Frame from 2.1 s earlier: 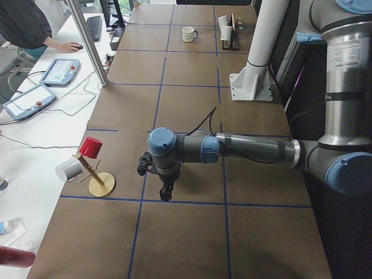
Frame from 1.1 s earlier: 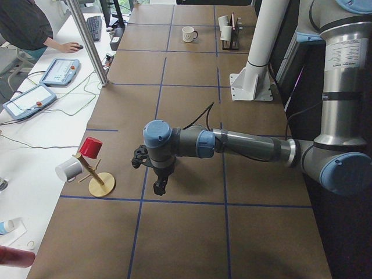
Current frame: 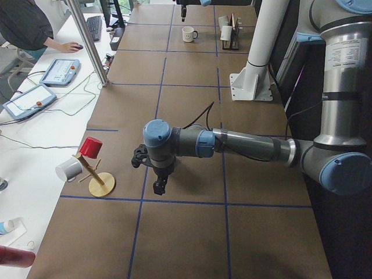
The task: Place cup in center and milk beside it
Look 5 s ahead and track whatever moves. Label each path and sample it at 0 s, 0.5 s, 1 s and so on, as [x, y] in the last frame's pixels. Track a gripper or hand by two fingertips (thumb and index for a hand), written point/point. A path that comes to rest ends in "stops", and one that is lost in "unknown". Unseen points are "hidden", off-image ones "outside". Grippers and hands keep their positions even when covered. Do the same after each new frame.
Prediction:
white mug with black handle: [189, 34] [189, 34] [189, 34] [189, 34] [189, 34] [182, 34] [176, 41] [174, 56] [173, 63] [171, 70] [170, 76]
robot's left gripper: [163, 192]/[171, 173] [163, 192]/[171, 173] [164, 193]/[172, 173] [164, 193]/[172, 173] [163, 192]/[171, 173] [162, 190]/[171, 171] [159, 183]/[169, 165] stops
robot's right gripper: [182, 24]/[182, 19] [185, 29]/[184, 25] [188, 33]/[186, 28] [188, 35]/[187, 31] [187, 35]/[187, 34] [182, 34]/[182, 33] [174, 38]/[174, 38] [173, 53]/[173, 52] [171, 68]/[171, 68] [169, 74]/[170, 73] [166, 73]/[169, 67]

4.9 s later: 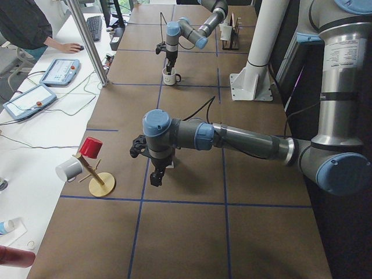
blue and white milk carton: [166, 153] [166, 153] [166, 153] [166, 153] [166, 153] [166, 153] [166, 153] [165, 149] [162, 132] [159, 116] [162, 97]
person's hand: [76, 45]/[82, 47] [58, 45]/[64, 48] [40, 45]/[45, 49] [26, 39]/[30, 43] [12, 33]/[15, 37] outside outside outside outside outside outside
robot's left gripper: [159, 184]/[169, 166] [158, 184]/[167, 165] [149, 179]/[159, 161] [147, 173]/[156, 155] [155, 150]/[158, 133] [162, 146]/[164, 130] [163, 152]/[165, 137] [162, 160]/[165, 145] [160, 151]/[161, 143] [155, 121]/[156, 114] [161, 87]/[162, 81]
robot's right gripper: [167, 75]/[170, 70] [162, 50]/[165, 43] [165, 23]/[165, 17] [183, 6]/[181, 2] [189, 3]/outside stops

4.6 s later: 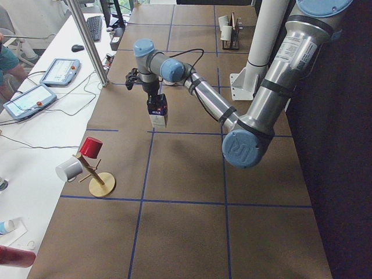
blue and white milk carton: [158, 112] [164, 91] [168, 78] [167, 79] stops
robot's left gripper: [155, 110]/[156, 104] [163, 81]/[164, 76] [165, 76]/[166, 71] [165, 76]/[166, 72] [165, 78]/[166, 70] [158, 73]/[160, 64] [147, 86]/[152, 75] [140, 135]/[149, 120] [156, 180]/[163, 162] [168, 195]/[173, 175] [168, 195]/[173, 175]

